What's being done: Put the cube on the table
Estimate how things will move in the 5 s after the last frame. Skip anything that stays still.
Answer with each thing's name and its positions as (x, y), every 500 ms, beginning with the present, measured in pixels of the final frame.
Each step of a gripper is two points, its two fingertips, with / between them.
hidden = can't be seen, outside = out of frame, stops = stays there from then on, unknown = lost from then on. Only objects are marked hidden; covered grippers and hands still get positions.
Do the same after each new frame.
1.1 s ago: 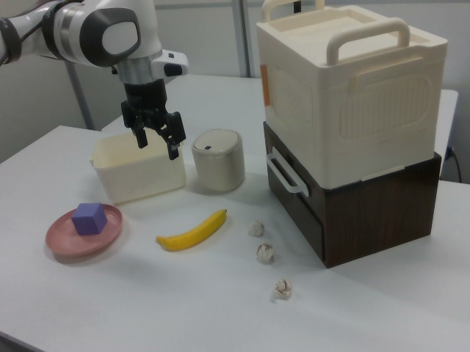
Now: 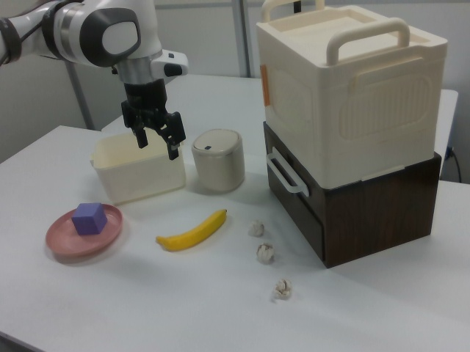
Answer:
purple cube: (90, 219) (90, 219) (90, 219) (90, 219) (90, 219) (90, 219) (90, 219) (95, 218) (105, 218) (115, 218) (120, 218)
pink plate: (84, 230) (84, 230) (84, 230) (84, 230) (84, 230) (84, 230) (84, 230) (87, 230) (92, 231) (97, 231) (100, 231)
gripper: (174, 158)/(146, 148) (174, 158)/(146, 148) (170, 160)/(141, 150) (152, 165)/(123, 156) (117, 177)/(86, 173) (99, 187)/(67, 185) (95, 204)/(64, 204) (106, 216)/(76, 217) (116, 219)/(87, 221) (132, 218)/(106, 220) (139, 194)/(113, 194)

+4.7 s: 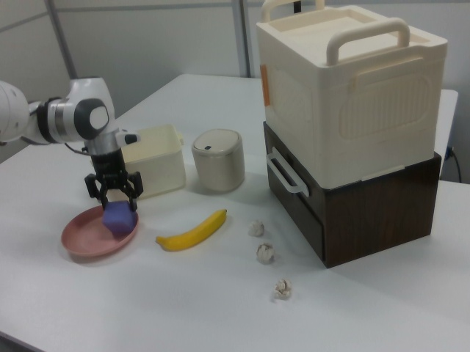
purple cube: (120, 218) (120, 218) (120, 218) (120, 218) (119, 218) (125, 215) (165, 203) (199, 199) (212, 198) stops
gripper: (134, 211)/(109, 211) (160, 184)/(133, 183) (153, 186)/(123, 186) (131, 205)/(99, 206) (128, 217)/(99, 219) (128, 215)/(110, 216) (175, 198)/(151, 198) (198, 185)/(167, 183) (198, 170)/(170, 165) (201, 165)/(173, 160) (196, 161)/(168, 156)

